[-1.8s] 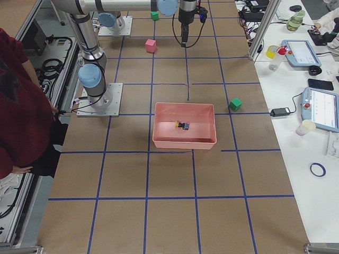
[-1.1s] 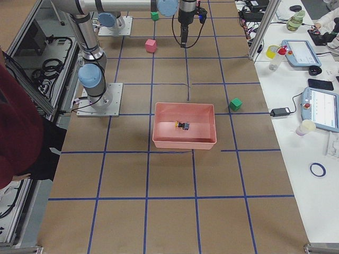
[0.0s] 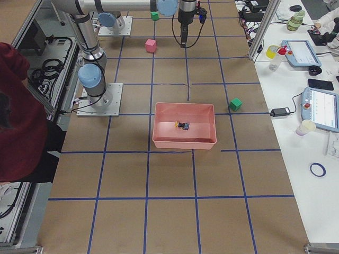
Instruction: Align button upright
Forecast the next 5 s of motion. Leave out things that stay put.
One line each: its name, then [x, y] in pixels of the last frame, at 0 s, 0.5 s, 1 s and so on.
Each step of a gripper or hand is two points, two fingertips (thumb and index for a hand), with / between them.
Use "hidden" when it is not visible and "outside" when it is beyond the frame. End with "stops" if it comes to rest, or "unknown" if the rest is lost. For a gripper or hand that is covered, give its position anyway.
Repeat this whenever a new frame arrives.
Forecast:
yellow-capped push button: [182, 125] [182, 125] [182, 125] [182, 125] [182, 125] [182, 125] [183, 125] [183, 125] [184, 125] [190, 117] [196, 107]
bystander's hand: outside [24, 175]/[28, 176] outside outside outside [33, 185]/[35, 187] [28, 185]/[30, 187] [21, 185]/[24, 187] [15, 185]/[19, 186] outside outside
robot's right gripper: [182, 37]/[182, 47] [183, 39]/[183, 48] [188, 63]/[189, 75] [192, 101]/[191, 114] [189, 111]/[186, 123] [183, 115]/[179, 127] [179, 116]/[176, 128] [178, 118]/[175, 129] [179, 121]/[177, 127] [183, 117]/[181, 123] [190, 103]/[189, 109]

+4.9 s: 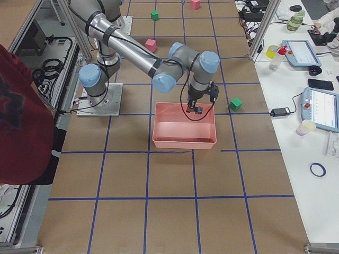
yellow-capped push button: [195, 110] [197, 90] [199, 71] [200, 57] [197, 55] [195, 54] stops
robot's right gripper: [189, 106]/[188, 112] [194, 83]/[194, 88] [195, 63]/[196, 68] [194, 55]/[195, 59] [191, 52]/[191, 57] stops

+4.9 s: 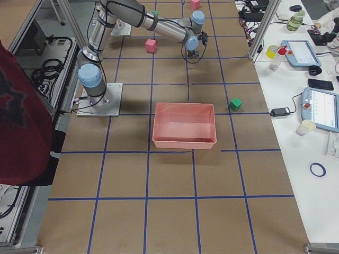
robot's left gripper: outside outside outside outside/[177, 2] [177, 17]/[178, 23] [181, 31]/[183, 38] [186, 41]/[187, 49] [187, 47]/[189, 54] [189, 49]/[190, 56] [190, 51]/[190, 57] [192, 51]/[192, 54]
robot's right gripper: [189, 52]/[189, 56] [190, 49]/[190, 56] [190, 43]/[191, 51] [186, 37]/[187, 47] [184, 37]/[184, 48] [182, 34]/[182, 44] [181, 33]/[181, 43] [181, 35]/[181, 45] [183, 37]/[183, 47] stops

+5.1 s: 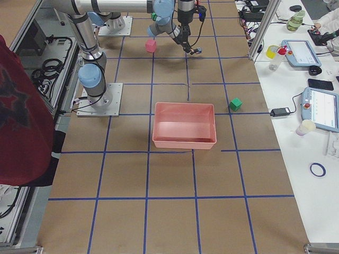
yellow-capped push button: [195, 51] [192, 50] [188, 49] [184, 48] [183, 52] stops
robot's left gripper: [192, 50]/[193, 53] [189, 48]/[190, 51] [183, 44]/[186, 46] [182, 45]/[185, 46] [181, 49]/[184, 51] [180, 48]/[185, 51] [181, 37]/[188, 41] [178, 13]/[181, 19] outside outside outside

